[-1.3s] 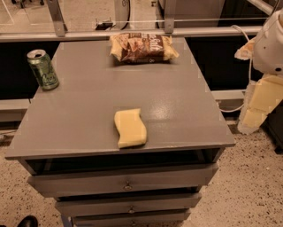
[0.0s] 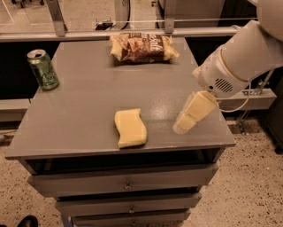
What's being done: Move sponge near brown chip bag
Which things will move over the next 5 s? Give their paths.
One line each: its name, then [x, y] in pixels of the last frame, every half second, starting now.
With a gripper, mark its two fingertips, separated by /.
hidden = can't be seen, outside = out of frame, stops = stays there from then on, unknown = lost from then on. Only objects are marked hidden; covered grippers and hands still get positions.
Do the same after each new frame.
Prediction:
yellow sponge: [130, 128] [130, 128] [130, 128] [131, 127] [132, 123] [142, 115] [152, 105] [155, 91] [155, 70] [151, 62] [153, 59]
robot gripper: [178, 129]/[194, 74] [157, 139]/[176, 88] [137, 149]/[159, 102] [131, 146]/[147, 113] [131, 139]/[141, 120] [141, 130]/[148, 113] [152, 120]/[158, 104] [155, 105]/[161, 90] [156, 82]/[160, 70] [152, 73]/[157, 61] [154, 70]/[158, 58]

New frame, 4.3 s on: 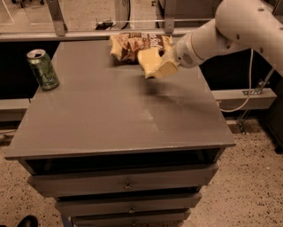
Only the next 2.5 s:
yellow sponge: [151, 63] [152, 60] [154, 59] [155, 63] [154, 69] [154, 69]
robot gripper: [152, 74]/[157, 62] [153, 71]/[158, 59] [154, 70]/[159, 58] [154, 73]/[162, 53] [154, 79]/[167, 49] [155, 82]/[169, 51]

